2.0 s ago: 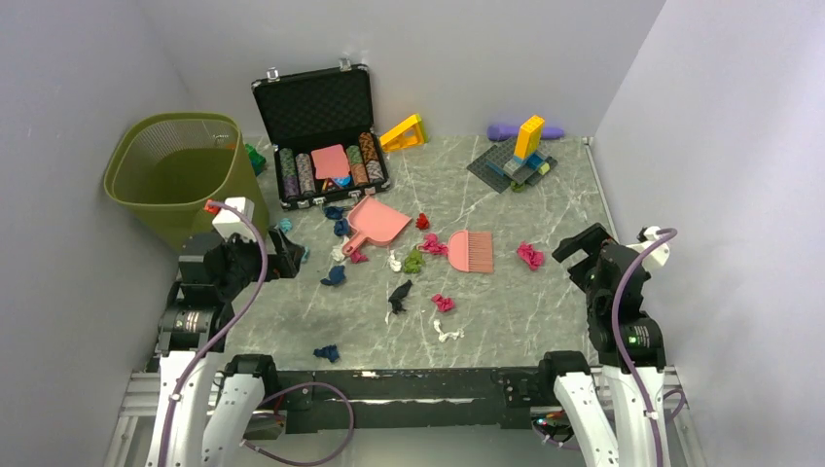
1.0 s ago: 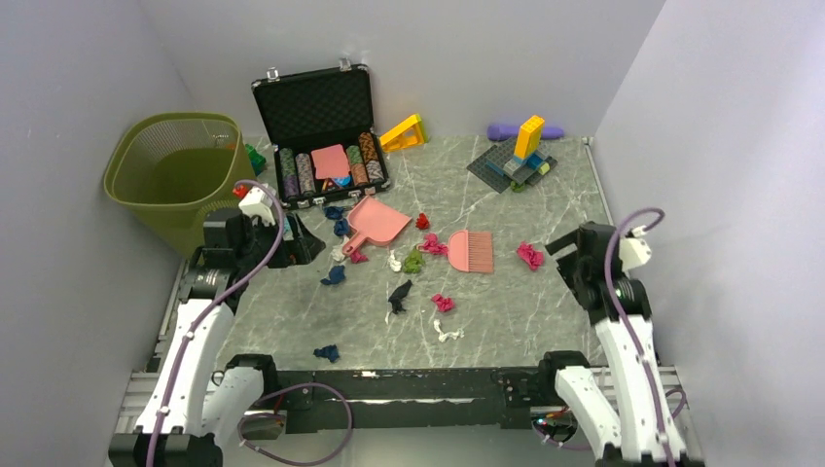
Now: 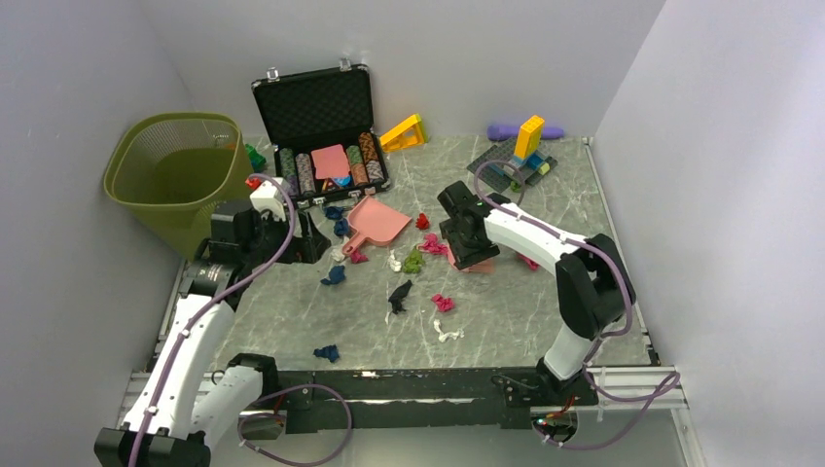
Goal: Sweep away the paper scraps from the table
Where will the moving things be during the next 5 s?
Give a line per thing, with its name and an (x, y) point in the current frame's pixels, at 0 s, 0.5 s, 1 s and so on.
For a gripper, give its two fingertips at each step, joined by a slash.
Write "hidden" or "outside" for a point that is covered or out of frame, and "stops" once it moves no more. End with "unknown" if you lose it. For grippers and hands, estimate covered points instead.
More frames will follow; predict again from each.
pink hand brush: (464, 252) (464, 251) (469, 248) (486, 239) (478, 234) (471, 228) (466, 226) (465, 230) (466, 243) stops
magenta paper scrap: (433, 245) (433, 243) (438, 233) (452, 229) (451, 234) (449, 239) (449, 240) (446, 239) hidden hidden hidden
robot's left gripper: (296, 238)/(329, 241) (294, 239)/(327, 244) (293, 239)/(327, 244) (295, 240)/(328, 245) (354, 259)/(379, 263) (415, 266)/(431, 264) (436, 253)/(445, 251) (445, 254)/(445, 254) stops
robot's right gripper: (447, 239)/(457, 263) (441, 237)/(447, 259) (445, 239)/(447, 248) (466, 230)/(469, 236) (469, 245)/(473, 251) (459, 240)/(463, 246) (457, 240)/(461, 246) (455, 239)/(460, 247) (456, 226)/(471, 249) (455, 236)/(468, 257) (457, 243)/(463, 255)

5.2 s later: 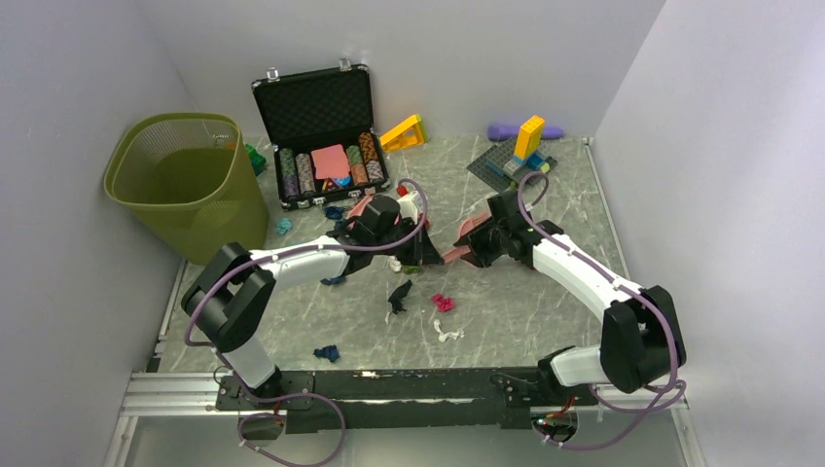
pink hand brush: (468, 240) (466, 251) (460, 247) (457, 243) (457, 244) (458, 251) (460, 259) (464, 255) (464, 255) (450, 245) (435, 235)
robot's left gripper: (443, 262)/(443, 262) (435, 267)/(435, 267) (424, 265)/(424, 265) (433, 261)/(433, 261) (435, 253)/(446, 272) (440, 239)/(452, 257) (437, 237)/(451, 259) (441, 243)/(455, 267) (443, 255)/(454, 274) (447, 256)/(454, 268) (448, 259)/(448, 260)
robot's right gripper: (457, 243)/(463, 254) (465, 221)/(486, 246) (466, 218)/(491, 239) (466, 234)/(472, 239) (468, 236)/(470, 238) (465, 244)/(466, 246) (470, 251)/(471, 253) (473, 249)/(474, 252) (474, 249)/(475, 251) (474, 249)/(475, 251) (465, 228)/(487, 260)

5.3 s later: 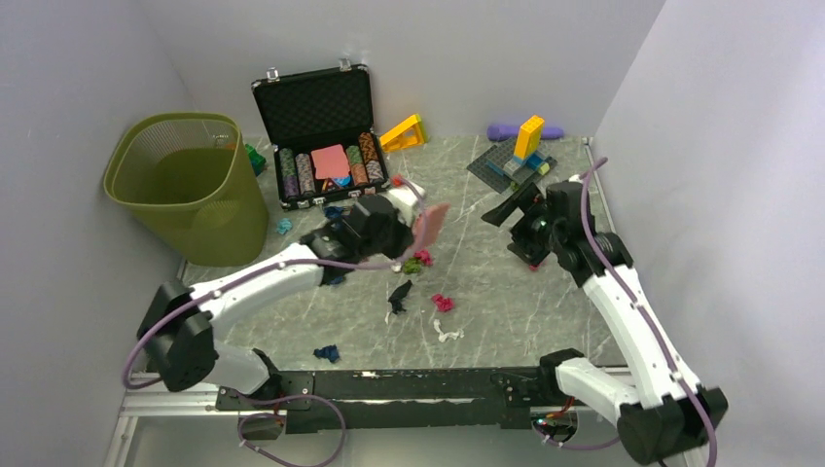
pink hand brush: (425, 228) (339, 214) hidden (265, 210) (330, 220) (378, 224) (392, 234) (397, 234) (428, 226) (419, 238) (411, 247)
robot's left gripper: (413, 239)/(414, 240) (325, 228)/(326, 228) (261, 238)/(263, 238) (265, 241)/(267, 241) (324, 238)/(325, 238) (378, 236)/(379, 236) (398, 245)/(399, 244) (383, 246)/(403, 233) (379, 225)/(402, 213) (395, 200)/(400, 206) (400, 209)/(401, 218)
robot's right gripper: (485, 217)/(509, 244) (444, 240)/(471, 257) (363, 226)/(388, 240) (355, 232)/(377, 245) (401, 255)/(428, 259) (390, 273)/(414, 258) (391, 270)/(412, 253) (409, 260)/(409, 260) (447, 238)/(448, 237) (425, 249)/(425, 248) (424, 245)/(424, 245)

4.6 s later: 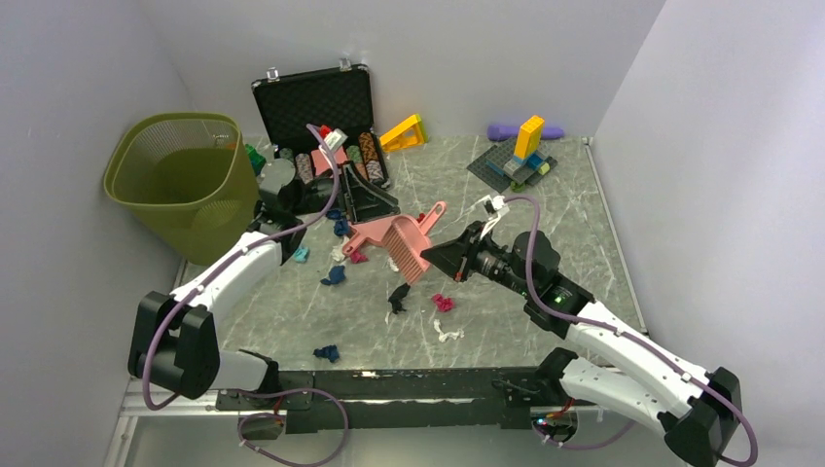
pink hand brush: (411, 244) (411, 248) (410, 259) (407, 278) (406, 283) (406, 284) (406, 284) (406, 285) (406, 288) stops
robot's left gripper: (397, 202)/(400, 210) (402, 212)/(402, 216) (406, 233)/(406, 233) (410, 251)/(410, 251) (409, 252)/(409, 252) (409, 252)/(409, 252) (409, 253)/(409, 253) (409, 253)/(409, 253) (411, 257)/(411, 257) stops
robot's right gripper: (424, 250)/(424, 249) (422, 245)/(422, 245) (428, 229)/(444, 220) (431, 239)/(445, 229) (435, 257)/(441, 250) (436, 258)/(438, 255) (436, 262)/(439, 259) stops

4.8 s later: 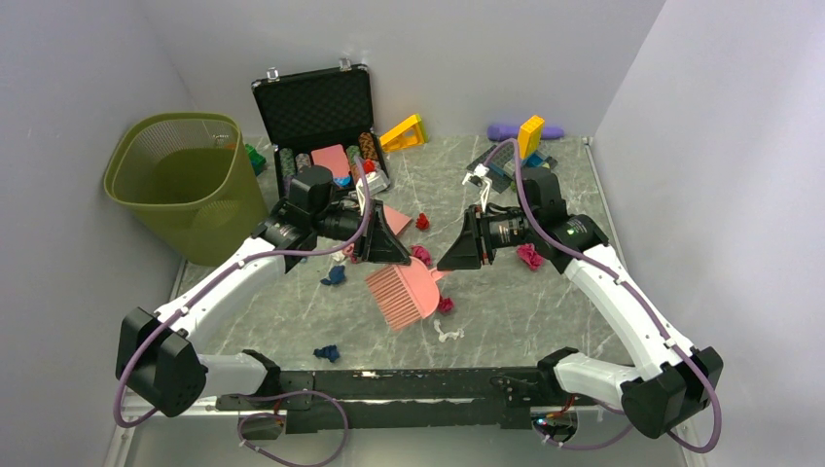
pink hand brush: (406, 292) (406, 292) (454, 263) (485, 237) (487, 230) (476, 232) (464, 233) (354, 251) (289, 236) (321, 223) (352, 222)
pink dustpan: (375, 223) (375, 223) (375, 223) (375, 223) (372, 216) (368, 204) (363, 191) (277, 177) (231, 187) stops
white paper scrap: (339, 252) (339, 252) (339, 252) (339, 252) (339, 251) (340, 250) (340, 249) hidden (340, 249) (351, 245) (360, 241)
light blue paper scrap: hidden hidden hidden hidden hidden hidden hidden (284, 226) hidden hidden (341, 204)
light blue paper scrap: (300, 253) (300, 253) (300, 253) (300, 253) (300, 253) (300, 253) (300, 253) (300, 253) (300, 253) (328, 250) (348, 250)
robot's left gripper: (410, 260)/(410, 260) (410, 260)/(410, 260) (357, 215)/(389, 224) (340, 234)/(372, 246) (349, 235)/(372, 245) (359, 244)/(367, 247) (345, 221)/(354, 224) (269, 222)/(281, 222) (241, 235)/(253, 232) stops
robot's right gripper: (437, 265)/(440, 261) (439, 267)/(440, 267) (469, 248)/(471, 248) (504, 226)/(506, 226) (506, 222)/(508, 222) (507, 222)/(509, 222) (485, 224)/(487, 224) (365, 243)/(367, 243) (305, 228)/(306, 228) (318, 231)/(319, 232) (360, 208)/(361, 208)

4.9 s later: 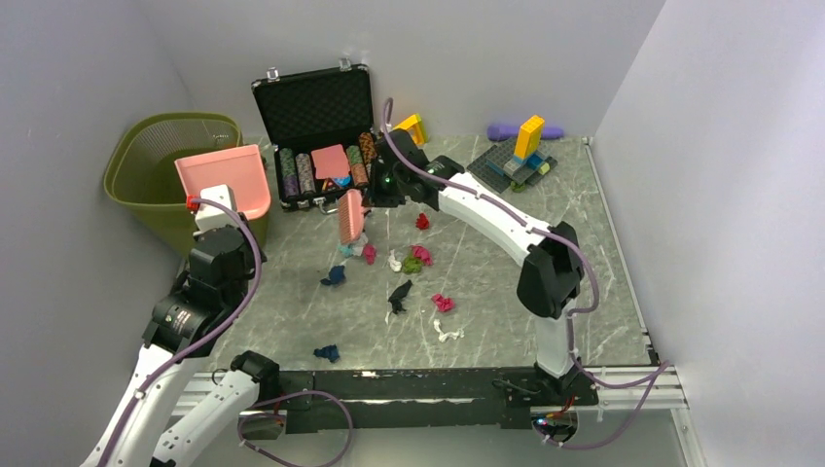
pink hand brush: (353, 215) (343, 278) (336, 330) (361, 255) (314, 263) (363, 243) (429, 219) (557, 260) (498, 255) (448, 236) (501, 304)
pink dustpan: (224, 186) (226, 187) (228, 188) (229, 187) (232, 187) (233, 188) (235, 188) (239, 188) stops
large magenta paper scrap: hidden hidden (530, 255) hidden (530, 255) hidden (530, 255) (530, 255) hidden (394, 240) (394, 240)
small magenta paper scrap: (370, 253) hidden hidden hidden (370, 253) (382, 252) stops
red paper scrap: (423, 222) (423, 222) (423, 222) (423, 222) hidden (423, 222) (423, 222) (423, 222) (419, 220) (390, 208) (388, 208)
white paper scrap: (360, 241) hidden hidden hidden (360, 241) (383, 235) stops
light blue paper scrap: (349, 250) (336, 252) (325, 254) (325, 254) (327, 254) hidden (373, 240) stops
dark blue paper scrap: (334, 276) (334, 276) (334, 276) (344, 262) (347, 259) (370, 263) stops
dark blue paper scrap: (327, 352) (326, 353) (328, 350) (364, 288) stops
robot's right gripper: (364, 205)/(365, 205) (322, 289)/(323, 288) (344, 301)/(345, 300) (367, 241)/(369, 240) (322, 243)/(323, 242) (371, 230)/(373, 230) (434, 208)/(435, 208) (561, 240)/(563, 240) (476, 238)/(478, 238) (449, 210)/(451, 210) (498, 287)/(500, 286)

